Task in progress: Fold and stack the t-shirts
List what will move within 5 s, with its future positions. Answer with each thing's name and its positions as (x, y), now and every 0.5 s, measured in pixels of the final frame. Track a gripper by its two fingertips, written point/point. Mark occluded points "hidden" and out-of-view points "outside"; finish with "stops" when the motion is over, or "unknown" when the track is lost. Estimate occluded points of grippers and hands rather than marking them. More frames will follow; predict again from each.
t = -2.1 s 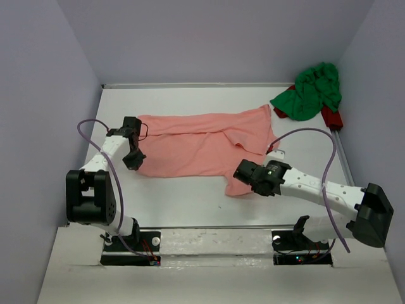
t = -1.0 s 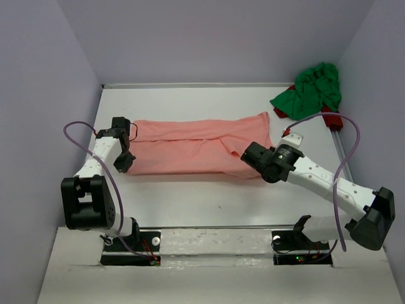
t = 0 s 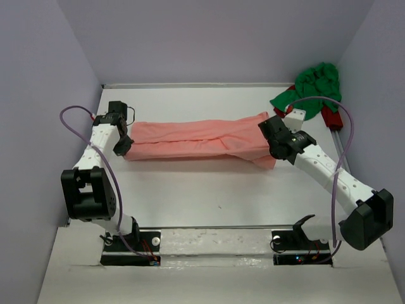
robot's left gripper: (123, 154)/(123, 154) (124, 140)/(124, 140) (127, 136)/(127, 136) (133, 134)/(133, 134) (136, 135)/(136, 135) (136, 136)/(136, 136) (136, 133)/(136, 133) (134, 130)/(139, 129) (131, 129)/(141, 126) (142, 130)/(152, 128) (142, 131)/(153, 128)
robot's right gripper: (288, 147)/(288, 147) (285, 135)/(285, 135) (282, 131)/(282, 131) (281, 133)/(281, 133) (281, 132)/(281, 132) (279, 130)/(279, 130) (277, 127)/(277, 127) (277, 126)/(277, 126) (275, 125)/(275, 125) (266, 108)/(276, 107) (254, 127)/(265, 126)

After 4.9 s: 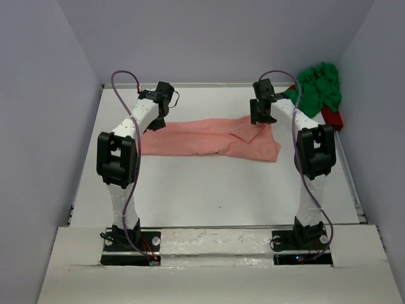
robot's left gripper: (142, 132)/(153, 130) (148, 127)/(160, 125) (149, 128)/(160, 126) (150, 129)/(161, 126) (151, 129)/(162, 127) (151, 130)/(163, 128) (152, 131)/(163, 129) (154, 134)/(160, 133) (160, 132)/(160, 132) (162, 136)/(162, 136) (162, 139)/(162, 139)
robot's right gripper: (256, 123)/(268, 122) (246, 128)/(256, 128) (246, 136)/(253, 136) (243, 140)/(250, 140) (245, 143)/(245, 143) (246, 132)/(246, 132) (236, 122)/(238, 122) (240, 118)/(253, 115) (252, 131)/(252, 131) (255, 131)/(255, 131) (256, 132)/(256, 132)

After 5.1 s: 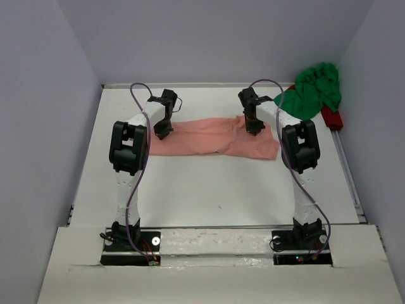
pink t-shirt: (211, 137) (212, 142) (227, 156) (237, 163) (240, 165) (240, 165) (240, 165) (240, 164) (236, 162) (230, 159) (229, 158)
robot's left gripper: (162, 139)/(162, 139) (172, 154)/(172, 154) (204, 187)/(204, 187) (241, 207)/(241, 207) (239, 183)/(239, 183) (218, 132)/(218, 132) (228, 135)/(228, 135) (228, 130)/(228, 130) (223, 129)/(223, 129) (208, 125)/(208, 125) (187, 113)/(187, 113)
robot's right gripper: (256, 134)/(256, 134) (257, 128)/(257, 128) (251, 116)/(251, 116) (241, 115)/(241, 115) (241, 110)/(241, 110) (253, 108)/(253, 108) (256, 118)/(256, 118) (259, 125)/(259, 125) (259, 127)/(259, 127) (251, 125)/(251, 125) (249, 118)/(249, 118)

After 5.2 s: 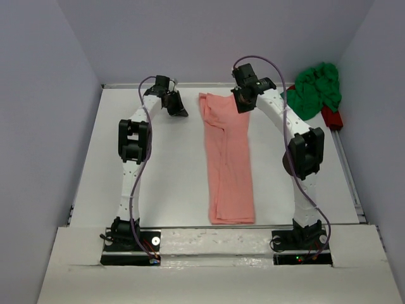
pink t-shirt: (228, 158) (228, 158) (228, 158) (228, 158) (226, 154) (220, 146) (217, 142) (219, 149) (220, 154) stops
robot's left gripper: (188, 115)/(188, 115) (209, 107)/(209, 107) (200, 121)/(200, 121) (200, 119)/(200, 119) (199, 119)/(199, 119) (196, 121)/(196, 121) (192, 135)/(192, 135) (190, 144)/(190, 144) (190, 166)/(192, 167) (186, 196)/(197, 195) (193, 203)/(202, 203)
robot's right gripper: (245, 111)/(245, 111) (249, 144)/(249, 144) (251, 158)/(251, 158) (244, 173)/(244, 173) (239, 174)/(239, 174) (226, 159)/(226, 159) (224, 159)/(224, 159) (229, 174)/(229, 174) (229, 181)/(237, 179) (238, 223)/(247, 221) (231, 222)/(240, 221)

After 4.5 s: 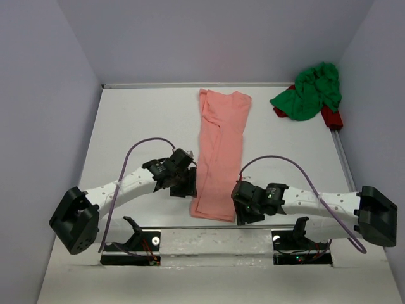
pink t-shirt: (220, 154) (220, 154) (220, 154) (220, 154) (220, 154) (220, 154) (220, 155) (220, 155) (221, 153) (223, 142) (224, 136)
robot's left gripper: (186, 196)/(197, 195) (193, 203)/(202, 203) (185, 204)/(195, 204) (186, 207)/(196, 206) (191, 209)/(193, 208) (195, 209)/(195, 209) (194, 209)/(194, 209) (192, 212)/(192, 212) (195, 207)/(195, 207) (205, 184)/(205, 184) (208, 147)/(208, 147)
robot's right gripper: (238, 223)/(247, 221) (231, 222)/(240, 221) (228, 215)/(238, 214) (229, 214)/(238, 213) (226, 217)/(235, 216) (225, 217)/(234, 216) (233, 221)/(233, 221) (239, 215)/(239, 215) (240, 214)/(240, 214) (244, 181)/(244, 181) (246, 154)/(246, 154)

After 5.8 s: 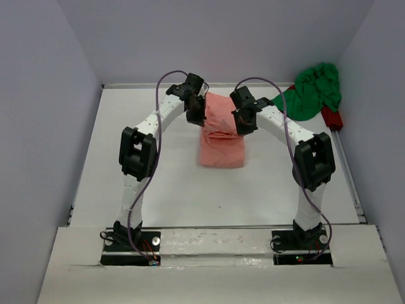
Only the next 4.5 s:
pink t-shirt: (223, 130) (222, 129) (222, 127) (222, 127) (222, 127) (222, 127) (222, 126) (222, 121) (223, 120) (225, 119)
robot's left gripper: (203, 125)/(203, 125) (204, 123)/(204, 123) (201, 121)/(207, 121) (191, 109)/(199, 108) (204, 125)/(204, 125) (212, 130)/(212, 130) (217, 127)/(217, 127) stops
robot's right gripper: (244, 134)/(244, 134) (241, 131)/(241, 131) (237, 126)/(242, 124) (237, 111)/(243, 110) (228, 123)/(228, 123) (231, 135)/(231, 135) (228, 132)/(228, 132) (230, 123)/(230, 123) (233, 115)/(233, 115) (238, 112)/(238, 112)

